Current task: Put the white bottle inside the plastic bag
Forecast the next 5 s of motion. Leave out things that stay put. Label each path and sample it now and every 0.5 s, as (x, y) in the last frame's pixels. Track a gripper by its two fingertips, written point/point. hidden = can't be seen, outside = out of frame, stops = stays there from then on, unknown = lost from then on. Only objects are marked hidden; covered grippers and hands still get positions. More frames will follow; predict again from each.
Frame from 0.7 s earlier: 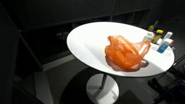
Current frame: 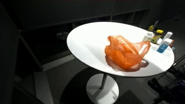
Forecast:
white bottle: (147, 39) (147, 39) (147, 39) (147, 39) (147, 39) (147, 39) (147, 39) (147, 39) (146, 37) (144, 35) (138, 30)
gripper: outside outside (156, 9)/(148, 11) (153, 10)/(146, 12) (148, 18)/(141, 20) (148, 28)/(140, 30) (152, 32)/(143, 34) (153, 34)/(145, 35) (150, 34)/(146, 35) (147, 31)/(143, 32) (141, 25)/(137, 26)

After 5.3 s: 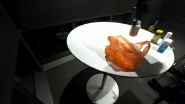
white bottle: (135, 29) (129, 32) (127, 36) (123, 39) (118, 42) (116, 42) (117, 42) (119, 42) stops
orange plastic bag: (125, 52) (125, 52) (125, 52) (124, 52) (120, 50) (119, 49) (119, 47) (120, 45) stops
gripper: (138, 23)/(135, 25) (132, 25)/(129, 27) (129, 28)/(127, 31) (126, 32)/(124, 34) (119, 36)/(117, 38) (117, 35)/(115, 38) (118, 36)/(116, 39) (122, 34)/(119, 37) (135, 24)/(130, 28) (152, 15)/(145, 17) (165, 5)/(155, 6)

